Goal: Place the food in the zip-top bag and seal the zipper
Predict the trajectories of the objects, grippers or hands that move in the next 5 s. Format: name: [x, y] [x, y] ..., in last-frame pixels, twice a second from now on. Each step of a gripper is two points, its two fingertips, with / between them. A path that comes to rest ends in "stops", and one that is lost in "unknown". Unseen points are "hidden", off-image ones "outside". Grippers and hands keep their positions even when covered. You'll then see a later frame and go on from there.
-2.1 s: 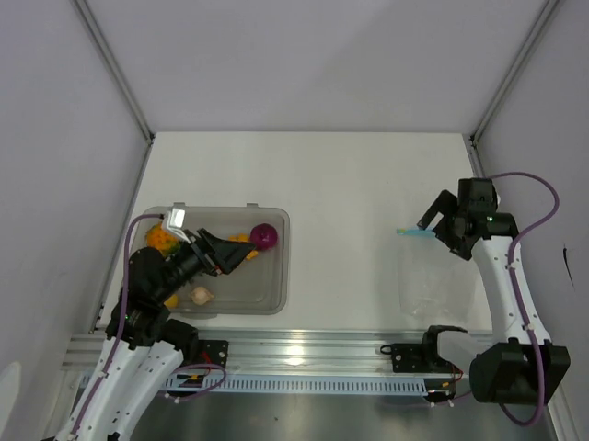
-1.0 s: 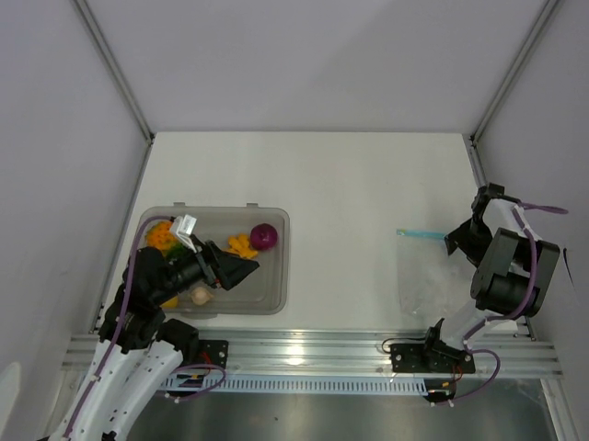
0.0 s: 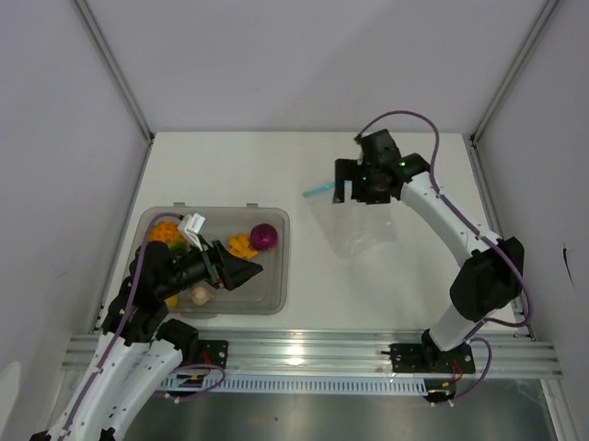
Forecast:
clear zip-top bag with blue zipper: [352, 212] [352, 212] [401, 218] [405, 217] [409, 219] [424, 227] [393, 221] [366, 231] [356, 237] [352, 243] [354, 244]
robot's left gripper: [245, 260]/[262, 265] [245, 261]/[261, 267] [247, 263]/[262, 268] [245, 261]/[261, 265] [242, 263]/[260, 266] [241, 264]/[259, 267] [243, 253]/[260, 256] [287, 248]/[303, 249] [307, 246]/[322, 245] [320, 238]/[320, 238] [319, 237]/[319, 237]
robot's right gripper: [334, 202]/[364, 202] [313, 236]/[340, 241] [358, 210]/[389, 217] [368, 187]/[394, 191] [379, 194]/[401, 196] [394, 208]/[394, 208] [368, 206]/[368, 206] [343, 219]/[343, 219] [335, 225]/[335, 225] [331, 231]/[341, 229] [343, 235]/[343, 235]

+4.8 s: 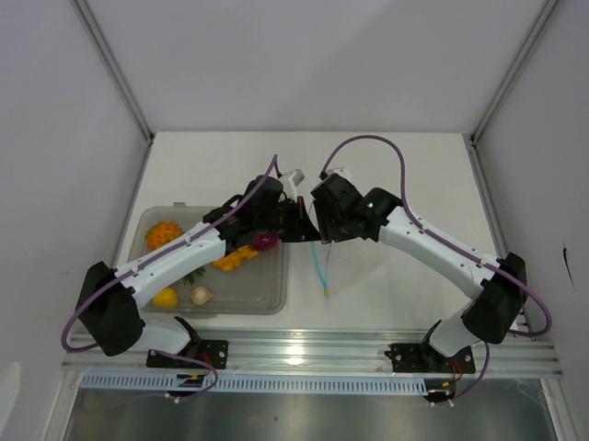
clear zip-top bag with blue zipper: [351, 246] [358, 242] [360, 243] [359, 243] [366, 248] [370, 251] [371, 250] [373, 248] stops
toy pineapple: [172, 247] [172, 247] [172, 247] [172, 247] [172, 247] [172, 247] [172, 247] [174, 246] [178, 244] [226, 244] [288, 253]
robot's left gripper: [321, 237]/[321, 237] [312, 239]/[312, 239] [313, 242]/[313, 242] [272, 229]/[299, 235] [192, 240]/[224, 230] [163, 260]/[194, 243] [169, 263]/[197, 247] [170, 270]/[192, 252] [184, 261]/[190, 256] [215, 246]/[222, 243] [280, 275]/[284, 276]
robot's right gripper: [327, 236]/[345, 232] [358, 231]/[358, 231] [378, 220]/[378, 220] [366, 228]/[366, 228] [370, 236]/[370, 236] [366, 239]/[366, 239] [369, 237]/[369, 237] [369, 236]/[369, 236] [371, 236]/[371, 236] [373, 234]/[373, 234] [375, 230]/[375, 230]

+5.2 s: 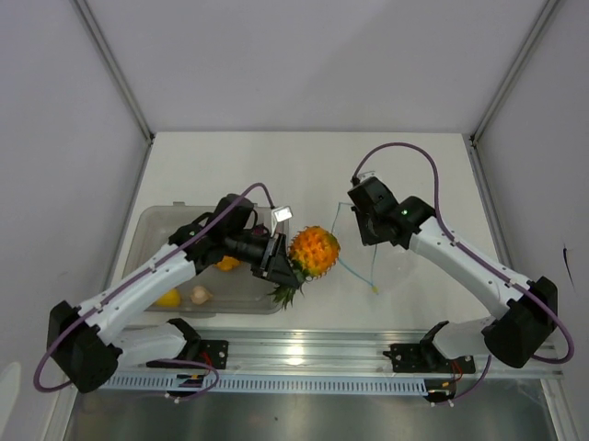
clear zip-top bag with blue zipper: [377, 251] [376, 253] [379, 247] [377, 247] [370, 252] [363, 239] [363, 228] [369, 252] [378, 271] [386, 277] [390, 278]
toy pineapple: [308, 261] [330, 262] [335, 259] [333, 264] [329, 279] [328, 268] [329, 256] [338, 260] [349, 272] [353, 274] [354, 273]
robot's left gripper: [296, 285]/[299, 286] [317, 285]/[320, 286] [321, 282]/[325, 282] [322, 285]/[327, 286] [318, 302]/[323, 302] [320, 293]/[325, 292] [326, 280]/[330, 279] [321, 277]/[325, 277] [323, 284]/[326, 284] [330, 282]/[333, 282] [330, 282]/[333, 282]
robot's right gripper: [370, 235]/[370, 235] [366, 237]/[366, 237] [364, 242]/[364, 242] [359, 242]/[359, 242] [342, 253]/[342, 253] [339, 243]/[339, 243] [326, 254]/[326, 254] [337, 257]/[337, 257] [346, 268]/[349, 267] [351, 271]/[368, 267] [364, 262]/[380, 258]

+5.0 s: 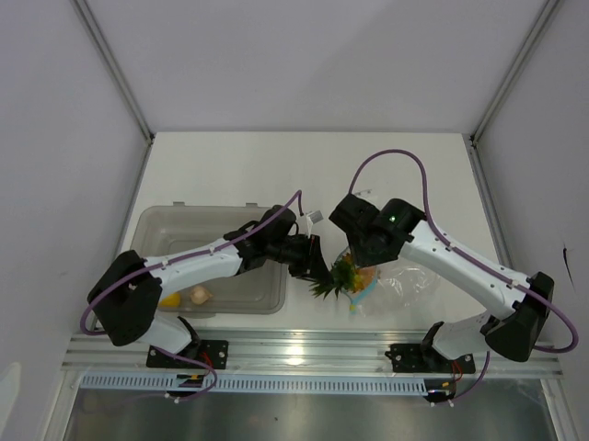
clear zip-top bag with blue zipper: [390, 278] [388, 278] [393, 276] [383, 277] [366, 278] [362, 280] [360, 281] [358, 279] [361, 271] [366, 263] [362, 259]
toy pineapple: [354, 273] [351, 274] [367, 275] [366, 279] [357, 285] [356, 287] [354, 289] [356, 288] [363, 283] [374, 280] [366, 266]
robot's left gripper: [330, 282]/[333, 282] [330, 283]/[332, 283] [335, 280]/[336, 280] [347, 288]/[348, 288] [320, 277]/[336, 287] [296, 264]/[318, 274] [309, 264]/[329, 273] [322, 258]/[335, 265] [348, 243]/[348, 243] [357, 238]/[357, 238] [355, 240]/[355, 240]
robot's right gripper: [364, 262]/[380, 258] [369, 262]/[369, 262] [350, 264]/[350, 264] [348, 263]/[348, 263] [357, 259]/[357, 259] [360, 261]/[360, 261] [360, 263]/[360, 263] [360, 263]/[360, 263] [368, 253]/[368, 253] [392, 235]/[392, 235] [390, 236]/[390, 236]

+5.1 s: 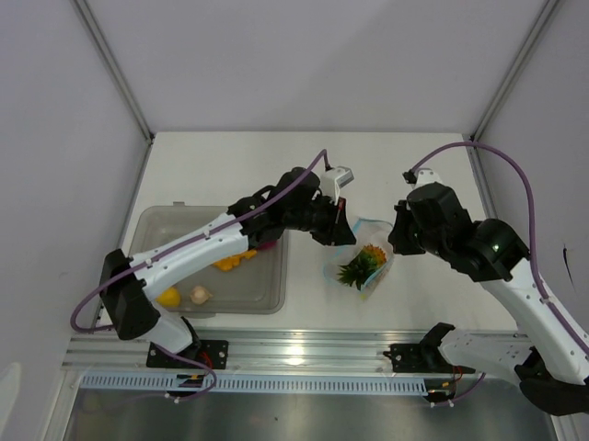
clear zip-top bag with blue zipper: [362, 258] [365, 259] [358, 261] [352, 264] [352, 265] [350, 266] [349, 267] [348, 267] [347, 261] [347, 250] [346, 252]
toy pineapple: [365, 265] [368, 267] [363, 268] [361, 271] [360, 272] [359, 273] [358, 274] [357, 273] [358, 269] [360, 263] [359, 264]
orange toy ginger root: [234, 253] [234, 253] [234, 253] [234, 253] [234, 253] [234, 253] [237, 256] [231, 255] [237, 252] [270, 247] [295, 243]
robot's left gripper: [355, 241]/[355, 241] [318, 233]/[343, 248] [240, 238]/[268, 237] [215, 265]/[240, 249] [210, 269]/[231, 248] [209, 269]/[225, 249] [217, 259]/[223, 250] [210, 258]/[214, 252] [198, 236]/[202, 232] [250, 223]/[254, 223] [278, 218]/[282, 218]
robot's right gripper: [390, 237]/[390, 237] [391, 237]/[391, 237] [383, 237]/[383, 237] [377, 240]/[377, 240] [374, 240]/[374, 240] [370, 242]/[370, 242] [368, 243]/[368, 243] [366, 244]/[366, 244] [362, 239]/[362, 239] [355, 226]/[355, 226] [353, 227]/[353, 227]

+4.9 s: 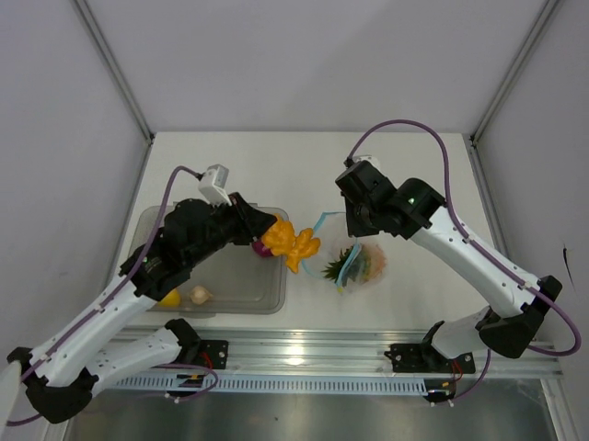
clear zip-top bag with blue zipper: [346, 252] [345, 252] [344, 251] [345, 250] [348, 252] [349, 253] [350, 251] [349, 252] [349, 254] [367, 249] [377, 248]
toy pineapple: [359, 264] [358, 264] [357, 263] [358, 263] [360, 264] [361, 263] [362, 263] [361, 264] [359, 265] [367, 262] [374, 262]
orange toy ginger root: [290, 243] [310, 240] [324, 243] [338, 248] [352, 252] [355, 255] [352, 254] [350, 254] [350, 256] [373, 251] [388, 251]
robot's left gripper: [271, 217]/[275, 217] [295, 211]/[299, 210] [305, 219]/[310, 218] [317, 224]/[321, 223] [332, 226]/[337, 224] [327, 236]/[347, 230] [300, 244]/[330, 239] [287, 251]/[308, 253] [313, 263]/[318, 264] [356, 243]/[356, 243] [349, 264]/[349, 264]
robot's right gripper: [353, 228]/[353, 228] [355, 229]/[355, 229] [354, 229]/[354, 229] [348, 225]/[348, 225] [347, 226]/[347, 226] [348, 226]/[348, 226] [350, 227]/[350, 227] [353, 230]/[353, 230] [357, 231]/[357, 231] [392, 226]/[392, 226] [402, 232]/[402, 232]

